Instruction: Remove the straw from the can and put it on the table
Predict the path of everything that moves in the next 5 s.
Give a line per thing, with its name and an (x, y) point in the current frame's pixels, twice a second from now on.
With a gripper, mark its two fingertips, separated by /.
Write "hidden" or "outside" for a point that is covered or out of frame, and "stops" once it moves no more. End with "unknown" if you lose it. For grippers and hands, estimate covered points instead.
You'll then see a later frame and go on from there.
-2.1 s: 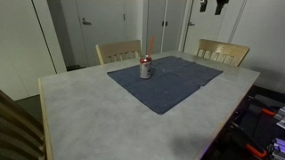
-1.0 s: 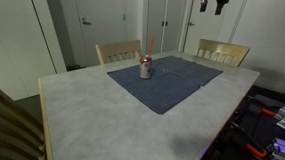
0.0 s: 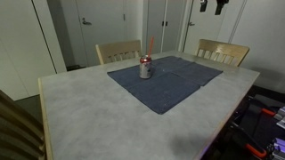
gripper: (216, 14)/(203, 12) (214, 14)/(201, 11) (200, 7)/(185, 6) (191, 5)/(178, 7) (180, 6)/(169, 7) (167, 14)/(156, 12) (160, 24)/(149, 22) (156, 34)/(145, 31) (153, 40)/(142, 37) (153, 47)/(140, 43) (155, 47)/(142, 43)

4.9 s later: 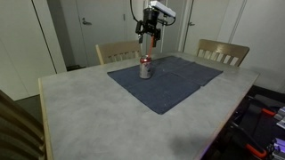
orange straw: (149, 57) (149, 57) (149, 57) (149, 57) (149, 57) (149, 57) (149, 57) (148, 56) (146, 54) (146, 53) (147, 51)
gripper: (154, 48)/(142, 44) (160, 42)/(147, 37) (163, 40)/(151, 36) (160, 42)/(148, 37) (159, 43)/(147, 39) (156, 46)/(148, 43) (155, 46)/(150, 45) (154, 46)/(152, 45) (154, 44)/(152, 43) (154, 42)/(152, 41) (154, 40)/(153, 39)

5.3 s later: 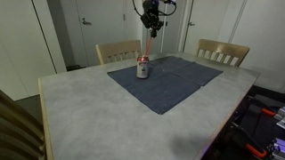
orange straw: (147, 50) (148, 48) (149, 47) (149, 45) (150, 42) (151, 40) (151, 37) (152, 35) (153, 32) (155, 31) (158, 35)
gripper: (155, 38)/(153, 37) (155, 35)/(154, 35) (156, 34)/(154, 34) (156, 33)/(154, 32) (157, 29)/(156, 28) (157, 26)/(156, 26) (157, 23)/(156, 23) (157, 18)/(156, 18) (158, 16)/(157, 16) (160, 15)/(159, 15) (166, 17)/(165, 17)

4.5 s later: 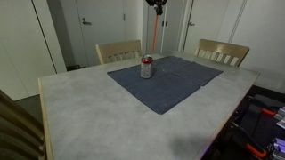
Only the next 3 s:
orange straw: (155, 31) (158, 35) (158, 40) (150, 49) (149, 59) (155, 71) (155, 71)
gripper: (161, 15)/(159, 15) (167, 17)/(165, 17) (163, 25)/(162, 26) (157, 36)/(156, 36) (156, 46)/(155, 46) (161, 49)/(157, 50) (168, 40)/(159, 43)

